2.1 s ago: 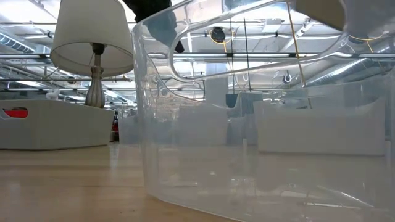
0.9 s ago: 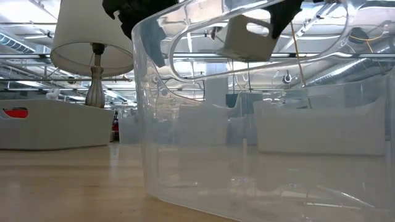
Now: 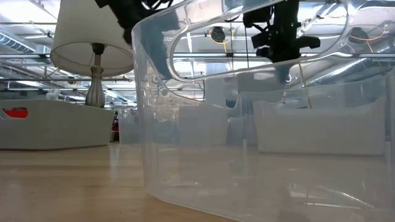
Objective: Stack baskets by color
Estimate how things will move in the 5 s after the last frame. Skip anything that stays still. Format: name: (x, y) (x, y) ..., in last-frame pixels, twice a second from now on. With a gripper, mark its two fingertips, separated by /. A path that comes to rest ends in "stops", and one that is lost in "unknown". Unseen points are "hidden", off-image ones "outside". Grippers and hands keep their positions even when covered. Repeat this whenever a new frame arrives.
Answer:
small white basket: (262, 88) (267, 102) (268, 105) (269, 108) (270, 110) (270, 110) (271, 110) (271, 111) (273, 112) (278, 114) (281, 115)
robot's right gripper: (285, 80)/(285, 80) (283, 88)/(283, 88) (287, 96)/(287, 96) (287, 97)/(287, 97) (284, 97)/(284, 97) (284, 97)/(284, 97) (285, 98)/(284, 98) (285, 98)/(284, 98) (285, 98)/(284, 98) (283, 98)/(280, 97) (281, 97)/(277, 96)

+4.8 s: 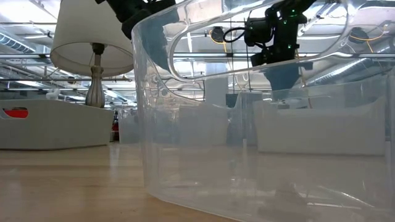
small white basket: (281, 115) (282, 115) (285, 119) (286, 121) stops
robot's left gripper: (172, 72)/(172, 72) (172, 72)/(172, 72) (172, 72)/(172, 72) (176, 70)/(176, 70) (177, 68)/(177, 68) (177, 68)/(177, 67) (176, 58)/(175, 57) (170, 69)/(166, 63) (160, 96)/(155, 95) (153, 97)/(150, 97) (159, 108)/(156, 111)
robot's right gripper: (283, 97)/(278, 97) (280, 95)/(276, 95) (281, 101)/(281, 101) (282, 114)/(282, 114) (279, 114)/(279, 114) (275, 113)/(275, 113) (275, 83)/(275, 83) (286, 58)/(286, 58) (294, 29)/(294, 29) (291, 11)/(291, 11) (295, 2)/(295, 2)

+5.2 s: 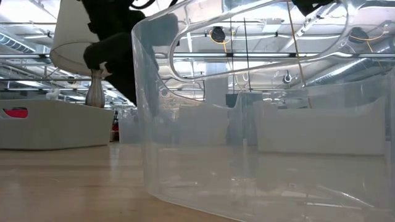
small clear plastic basket: (148, 126) (149, 117) (176, 81) (189, 71) (198, 77) (201, 76) (202, 77) (202, 81) (201, 75) (200, 61) (199, 47)
robot's left gripper: (158, 113)/(154, 117) (157, 107)/(156, 107) (168, 63)/(168, 63) (167, 66)/(166, 66) (171, 75)/(170, 75) (172, 74)/(172, 74) (175, 72)/(174, 73) (173, 69)/(172, 69) (177, 57)/(176, 57) (185, 48)/(182, 51) (178, 12)/(179, 2)
robot's right gripper: (296, 1)/(296, 1) outside (236, 6)/(233, 9) (237, 19)/(232, 19) (238, 36)/(232, 31) (230, 44)/(225, 38) (230, 54)/(225, 47) (235, 64)/(230, 57) (235, 62)/(233, 60) (234, 63)/(234, 63) (232, 51)/(232, 51)

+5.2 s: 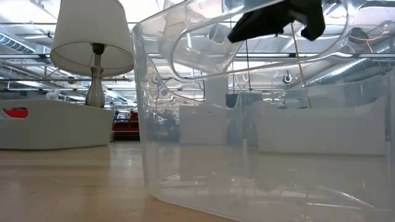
small clear plastic basket: (199, 42) (234, 43) (264, 47) (277, 59) (291, 68) (303, 82) (306, 87) (307, 91) (309, 97) (310, 105) (310, 107)
robot's left gripper: outside outside outside (146, 15)/(140, 6) (149, 16)/(144, 7) (151, 12)/(146, 2) stops
robot's right gripper: (235, 39)/(235, 39) (282, 45)/(282, 45) (301, 34)/(301, 34) (306, 48)/(306, 48) (317, 62)/(317, 61) (326, 67)/(326, 67) (332, 71)/(332, 71) (335, 76)/(335, 76) (337, 79)/(337, 79) (336, 87)/(336, 87) (338, 88)/(335, 88)

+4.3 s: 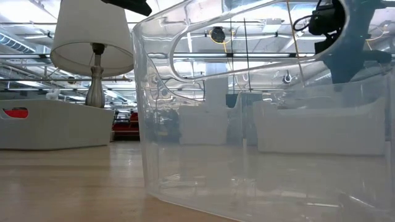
small clear plastic basket: (310, 105) (310, 106) (310, 107) (310, 107) (310, 107) (310, 108) (310, 110) (310, 110) (310, 112) (310, 116) (310, 119)
robot's left gripper: (151, 12)/(146, 2) (151, 12)/(146, 2) (151, 12)/(146, 2) (152, 11)/(146, 1) (152, 11)/(146, 0) (152, 11)/(146, 0) (152, 11)/(146, 0) (159, 6)/outside (172, 6)/outside stops
robot's right gripper: (336, 87)/(336, 87) (336, 87)/(335, 87) (337, 89)/(334, 89) (335, 84)/(335, 84) (335, 84)/(335, 84) (334, 85)/(334, 85) (336, 93)/(333, 92) (333, 84)/(330, 82) (334, 93)/(334, 93) (340, 108)/(340, 108) (337, 108)/(337, 108)

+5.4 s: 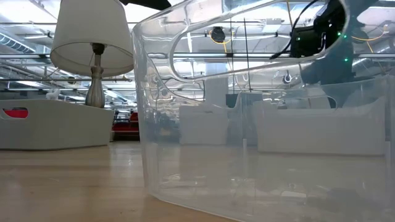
small clear plastic basket: (310, 119) (310, 119) (310, 119) (310, 119) (310, 119) (310, 117) (295, 99) (254, 52) (233, 39) (224, 44) (213, 47)
large white basket: (320, 126) (320, 126) (320, 126) (320, 126) (320, 126) (318, 124) (301, 101) (261, 55) (241, 43) (233, 50) (225, 53)
robot's left gripper: (171, 7)/outside (172, 6)/outside (167, 15)/outside (172, 10)/outside (174, 11)/outside (174, 12)/outside (185, 2)/outside outside outside (235, 7)/outside (229, 19)/(229, 12)
robot's right gripper: (336, 107)/(336, 107) (313, 79)/(313, 79) (353, 51)/(352, 51) outside/(380, 76) outside/(385, 96) (389, 100)/(388, 100) (349, 69)/(349, 70) (280, 9)/(280, 9) (256, 9)/(256, 9) (255, 18)/(255, 18) (249, 25)/(248, 25)

